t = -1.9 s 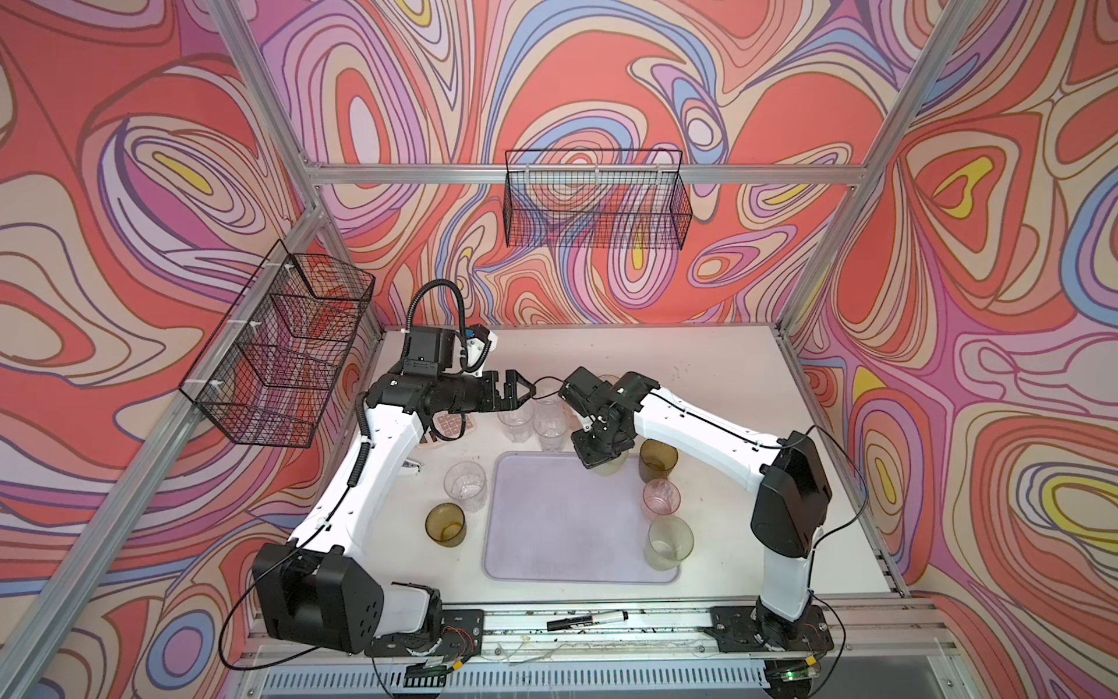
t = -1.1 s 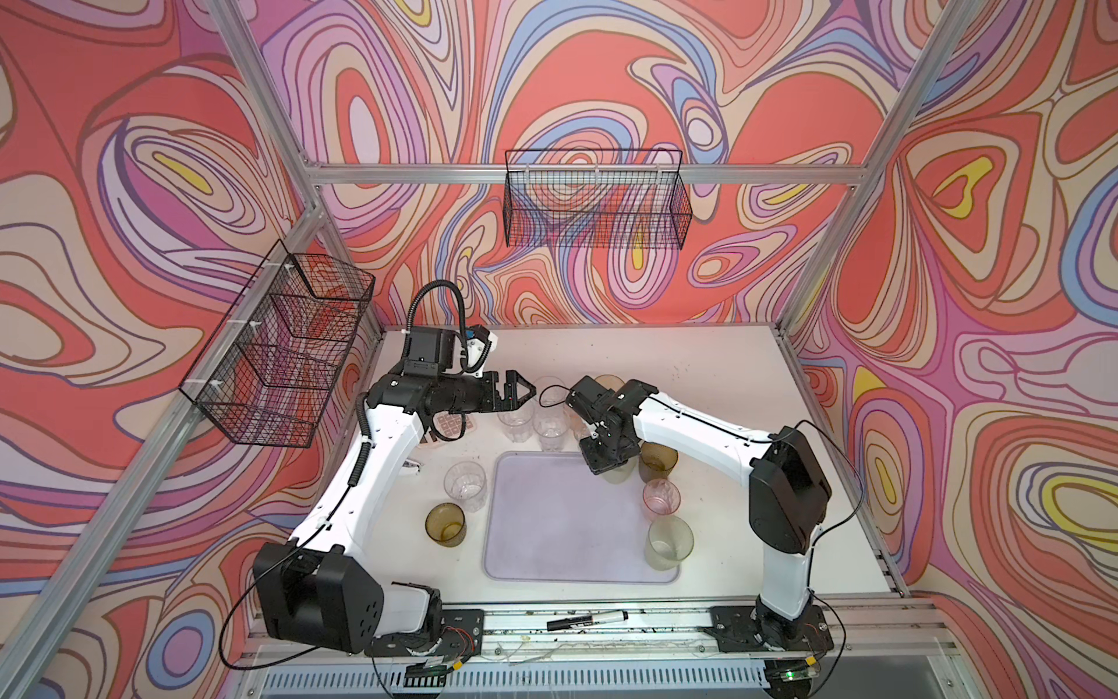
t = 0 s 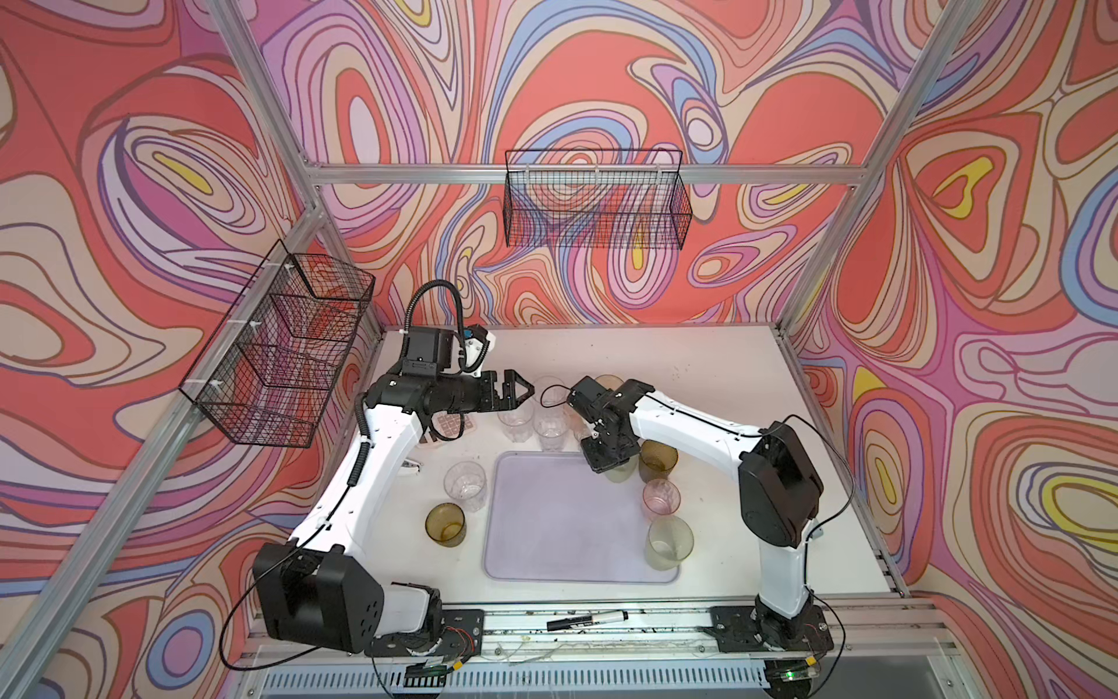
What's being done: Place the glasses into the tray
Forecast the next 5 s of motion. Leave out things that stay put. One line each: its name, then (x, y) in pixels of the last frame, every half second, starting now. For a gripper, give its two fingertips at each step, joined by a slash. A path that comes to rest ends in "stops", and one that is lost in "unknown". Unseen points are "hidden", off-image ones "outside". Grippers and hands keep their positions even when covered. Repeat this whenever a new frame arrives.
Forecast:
bright green glass: hidden hidden hidden hidden (622, 430) (622, 430) (622, 430) (623, 430) (625, 430) (635, 426) (644, 421)
robot's right gripper: (604, 465)/(605, 464) (600, 462)/(605, 460) (598, 449)/(605, 446) (608, 428)/(617, 425) (609, 428)/(618, 424) (605, 430)/(614, 426) (605, 433)/(613, 429) (608, 434)/(614, 432) (613, 432)/(615, 431) (620, 430)/(620, 430) (631, 421)/(631, 421)

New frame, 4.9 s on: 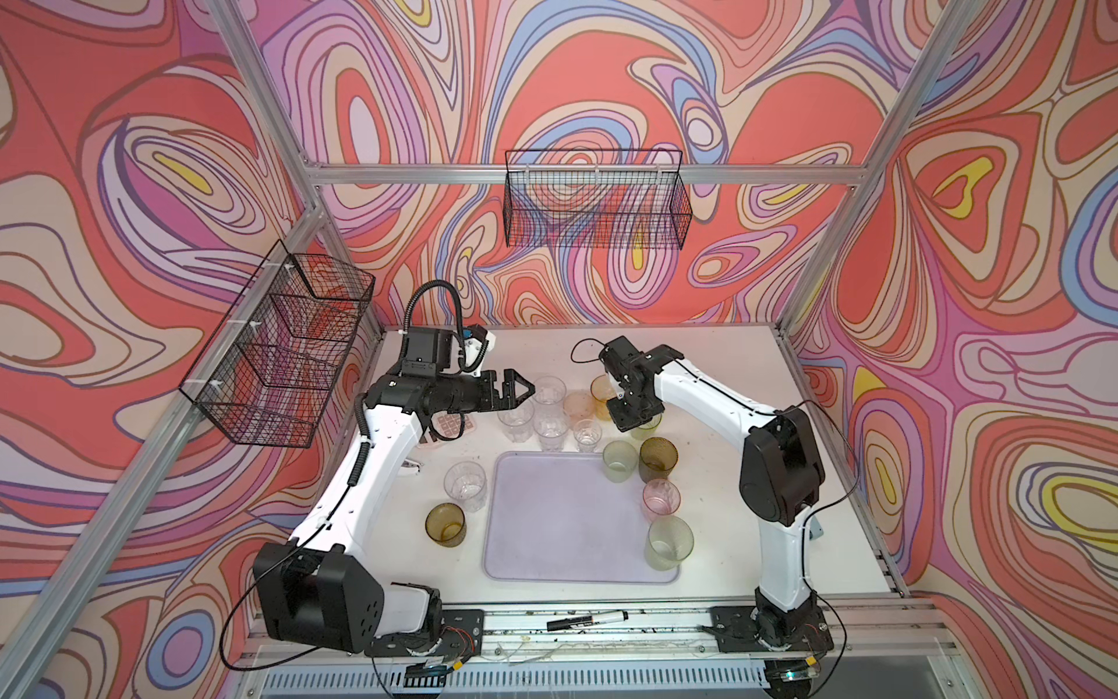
bright green glass: (643, 423) (650, 416) (656, 411) (652, 416) (643, 432) (636, 452) (630, 474) (626, 490) (623, 499) stops
robot's right gripper: (629, 423)/(629, 423) (635, 414)/(635, 414) (643, 407)/(643, 407) (636, 415)/(636, 415) (626, 427)/(626, 427) (619, 452)/(619, 452) (613, 474)/(613, 474) (608, 496)/(608, 496) (605, 500)/(605, 500) stops

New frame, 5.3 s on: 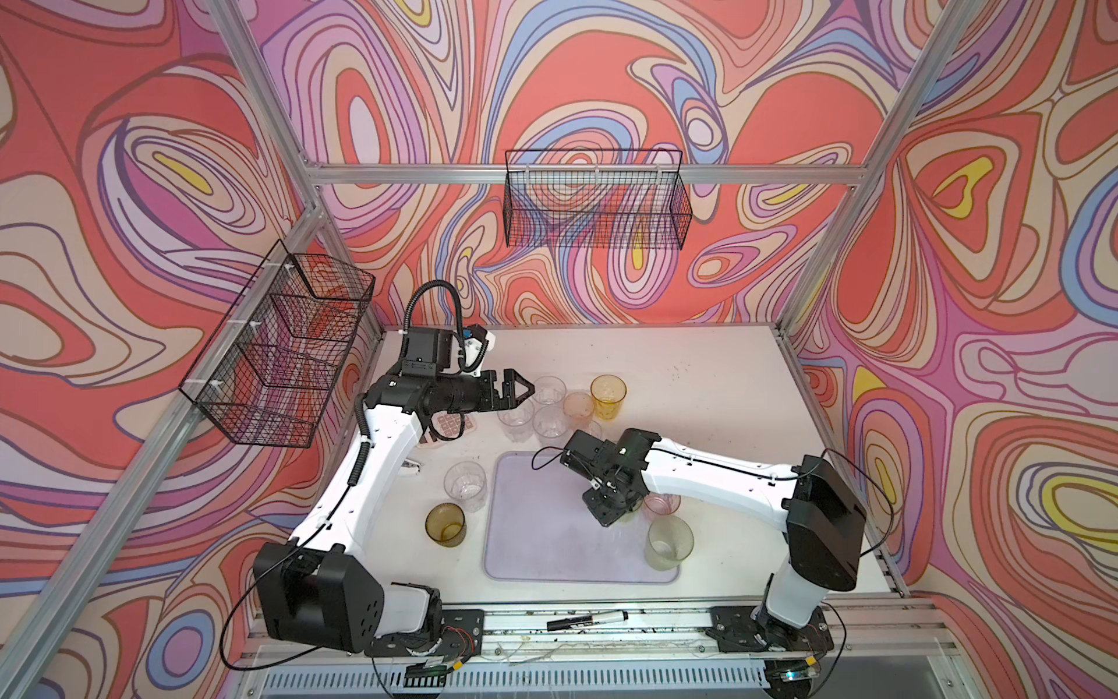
robot's left gripper: (499, 394)/(533, 390) (499, 394)/(533, 390) (499, 394)/(533, 390) (498, 395)/(531, 390) (488, 401)/(522, 396) (483, 402)/(513, 399) (480, 411)/(507, 409) (491, 409)/(513, 407) (491, 408)/(509, 407) stops
robot's right gripper: (609, 508)/(609, 508) (609, 506)/(609, 506) (609, 506)/(610, 505) (605, 503)/(613, 497) (602, 474)/(618, 464) (618, 448)/(641, 439) (628, 448)/(653, 441) stops

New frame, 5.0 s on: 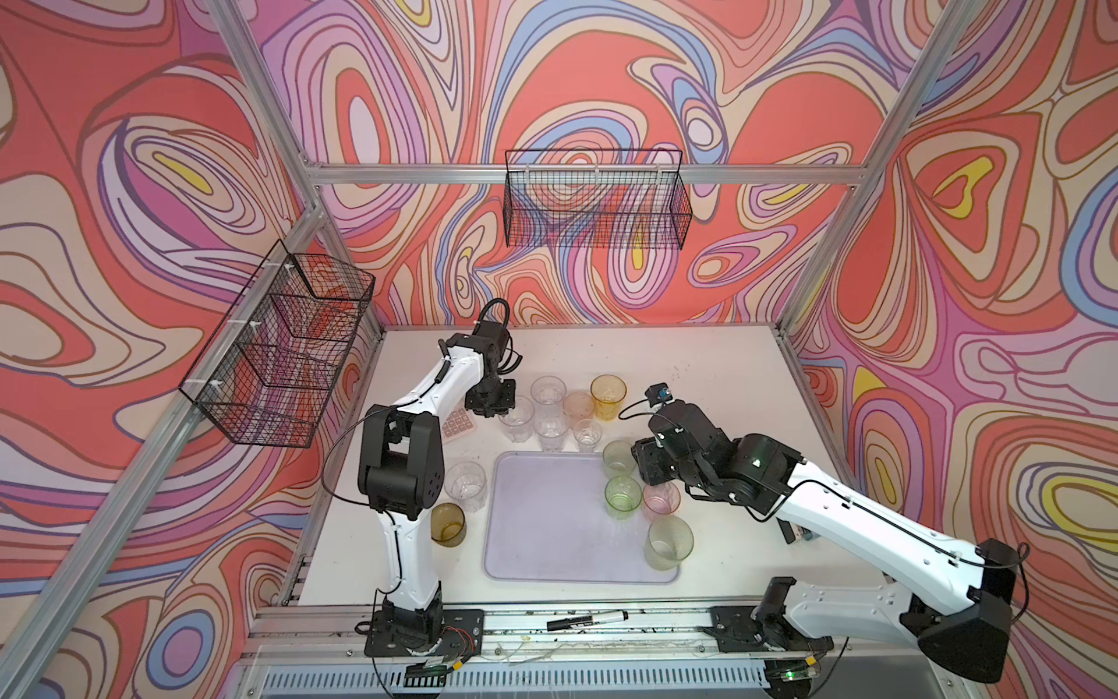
wide clear faceted glass: (515, 421) (515, 421) (515, 418) (513, 416) (510, 415) (514, 418) (524, 426) (533, 437) (543, 453) (551, 475) (562, 498)
robot's left gripper: (495, 415)/(505, 414) (499, 413)/(502, 413) (498, 412)/(499, 412) (496, 407)/(498, 407) (492, 403)/(494, 403) (493, 409)/(495, 409) (506, 419)/(508, 419) (514, 424)/(516, 424) (522, 435)/(524, 436) (531, 457)/(533, 458) (537, 484)/(540, 485)
robot's right gripper: (633, 451)/(656, 444) (634, 451)/(655, 444) (634, 451)/(655, 445) (631, 450)/(652, 444) (629, 449)/(650, 443) (621, 442)/(643, 435) (621, 438)/(647, 432) (628, 434)/(654, 430) (637, 429)/(663, 426) stops

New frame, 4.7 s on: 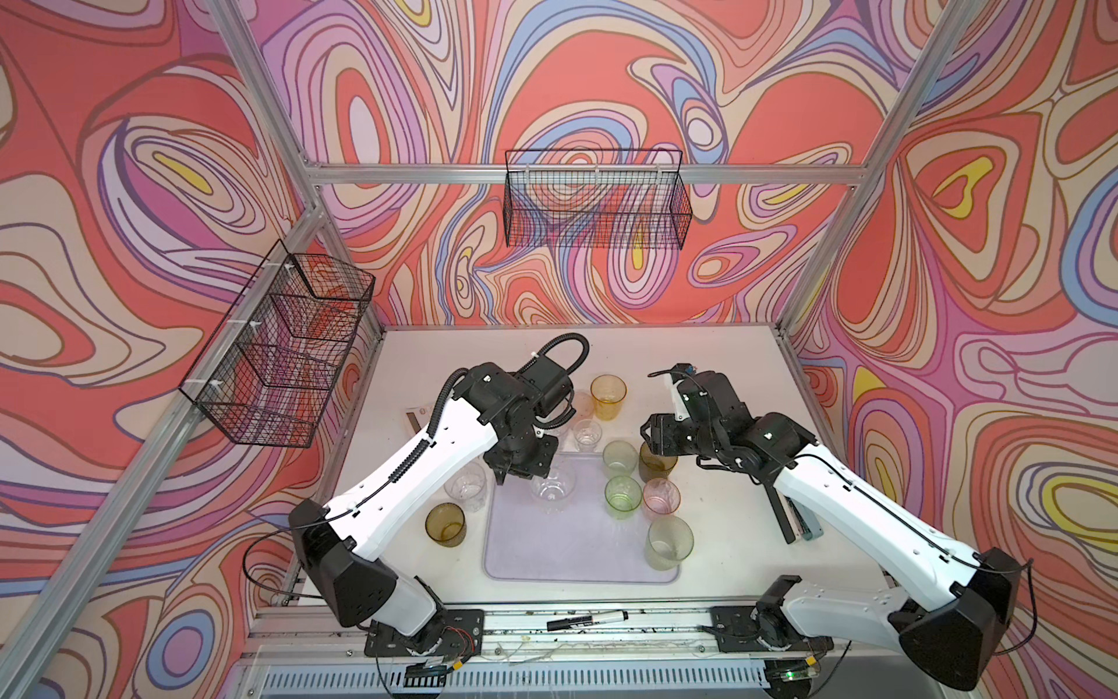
wide clear faceted glass: (554, 484) (568, 507) (586, 524) (603, 538) (616, 543) (623, 546) stops
robot's left gripper: (530, 472)/(532, 473) (544, 496)/(547, 496) (565, 513)/(567, 514) (582, 525)/(584, 526) (594, 529)/(596, 530) (601, 532)/(603, 532) (605, 534)/(607, 535) (605, 535)/(607, 536) (600, 537)/(602, 538) (599, 538)/(603, 540) (593, 529)/(605, 535)

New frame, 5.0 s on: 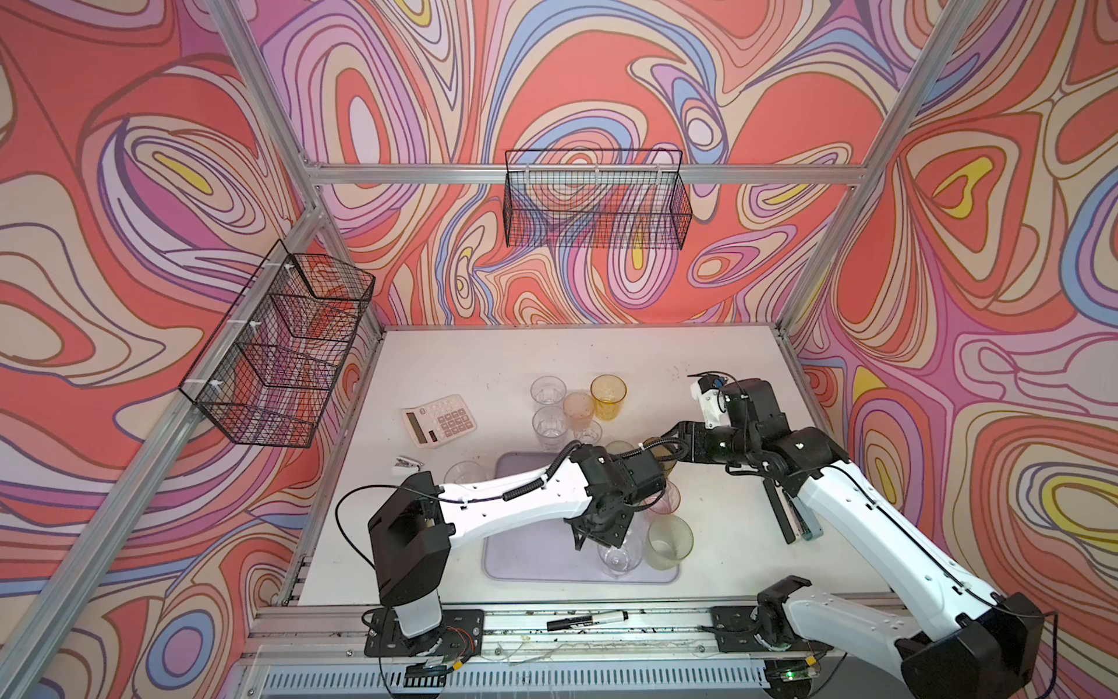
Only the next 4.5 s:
robot's left gripper: (593, 529)/(605, 535) (576, 483)/(590, 489) (542, 443)/(559, 449) (529, 419)/(549, 424) (525, 415)/(542, 417) (524, 416)/(537, 416) (527, 419)/(540, 419) stops

